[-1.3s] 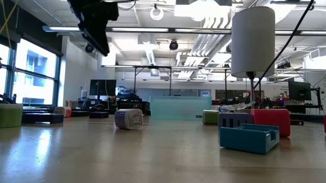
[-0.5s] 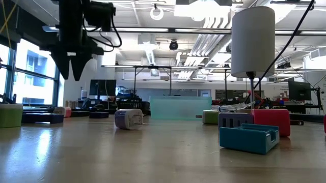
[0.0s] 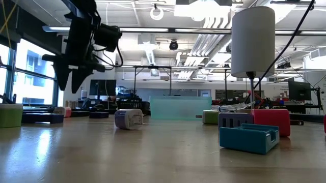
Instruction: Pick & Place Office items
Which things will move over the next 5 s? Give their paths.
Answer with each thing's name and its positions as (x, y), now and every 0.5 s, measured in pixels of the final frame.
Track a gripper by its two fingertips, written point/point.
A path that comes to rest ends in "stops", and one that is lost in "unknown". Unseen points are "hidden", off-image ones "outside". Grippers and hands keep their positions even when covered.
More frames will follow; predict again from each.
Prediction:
red and white wall charger: (63, 112) (63, 112) (63, 112) (63, 112) (63, 112) (61, 112) (72, 99) (100, 18) hidden hidden hidden
robot's left gripper: (63, 89)/(73, 92) (60, 101)/(70, 103) (60, 103)/(71, 105) (57, 105)/(68, 107) (57, 113)/(68, 114) (60, 115)/(65, 116) (72, 101)/(77, 100) (107, 24)/(105, 14) outside outside outside

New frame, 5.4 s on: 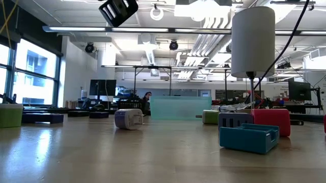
red and white wall charger: hidden hidden hidden hidden hidden hidden hidden hidden hidden (189, 14) (206, 26)
robot's left gripper: outside outside outside outside outside outside outside outside outside (154, 26)/(151, 9) (120, 47)/(122, 39)
robot's right gripper: outside outside outside outside outside outside outside outside outside (194, 13)/(188, 11) (207, 25)/(206, 24)

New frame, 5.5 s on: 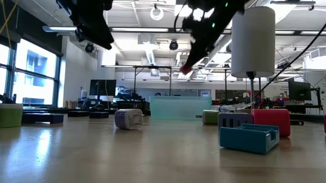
red and white wall charger: (186, 69) (184, 108) (182, 109) (181, 109) (181, 111) (181, 113) stops
robot's left gripper: (112, 48)/(114, 42) (118, 53)/(121, 48) (119, 56)/(122, 52) (119, 56)/(122, 52) (118, 56)/(121, 50) (118, 55)/(121, 48) (118, 55)/(121, 49) (121, 55)/(124, 49) (123, 62)/(127, 57) (127, 60)/(131, 54) (129, 59)/(133, 52)
robot's right gripper: (185, 67)/(186, 67) (183, 102)/(185, 101) (180, 100)/(182, 99) (181, 99)/(183, 98) (177, 97)/(180, 95) (174, 97)/(177, 96) (173, 76)/(177, 73) (209, 23)/(205, 36) (253, 36)/(245, 50) outside/(215, 15) outside/(213, 20)

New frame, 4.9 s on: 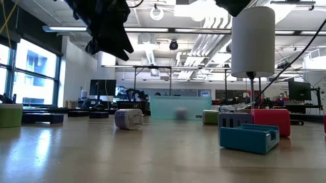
green and white wall charger: (211, 117) (211, 117) (211, 117) (211, 117) (211, 117) (211, 117) (210, 113) (208, 91) (192, 54) (189, 73) (191, 101)
robot's left gripper: (128, 59)/(133, 52) (129, 59)/(133, 52) (128, 57)/(132, 50) (128, 57)/(132, 50) (126, 54)/(128, 46) (125, 54)/(128, 46) (126, 54)/(128, 46) (126, 54)/(128, 46) (123, 51)/(124, 43) (121, 49)/(121, 41) (118, 52)/(118, 44)
robot's right gripper: outside/(218, 4) (215, 92)/(214, 85) (209, 112)/(213, 105) (210, 115)/(214, 113) (210, 121)/(213, 117) (213, 131)/(214, 125) (215, 130)/(216, 128) (209, 97)/(209, 97) (194, 60)/(195, 61) (189, 76)/(192, 76) (192, 105)/(194, 105)

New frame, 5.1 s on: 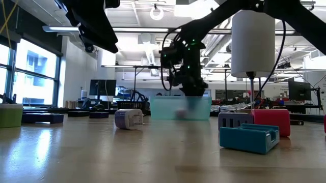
green and white wall charger: (192, 107) (192, 108) (195, 108) (196, 114) stops
robot's left gripper: (117, 52)/(117, 43) (117, 51)/(117, 43) (117, 51)/(116, 42) (116, 50)/(115, 42) (116, 50)/(115, 42) (109, 52)/(108, 39) (111, 64)/(112, 51) (110, 64)/(108, 52) (64, 78)/(69, 80) (64, 82)/(79, 84) (69, 102)/(86, 103)
robot's right gripper: (193, 109)/(195, 109) (193, 112)/(196, 112) (197, 110)/(200, 110) (195, 110)/(199, 110) (195, 111)/(201, 109) (188, 77)/(194, 75) (181, 52)/(187, 49) (187, 36)/(194, 31) (194, 21)/(199, 18) stops

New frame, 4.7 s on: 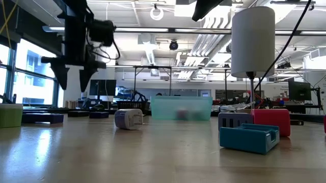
flat black device: (78, 113) (78, 113) (78, 113) (79, 113) (79, 113) (79, 113) (91, 101) (117, 89) (131, 94) (130, 104) (130, 106)
robot's left gripper: (65, 88)/(82, 91) (69, 107)/(85, 109) (69, 108)/(85, 111) (72, 109)/(86, 111) (68, 117)/(82, 120) (72, 118)/(78, 120) (86, 101)/(92, 101) (124, 80)/(130, 78) (128, 95)/(134, 94) (127, 101)/(136, 99) (131, 93)/(139, 89)

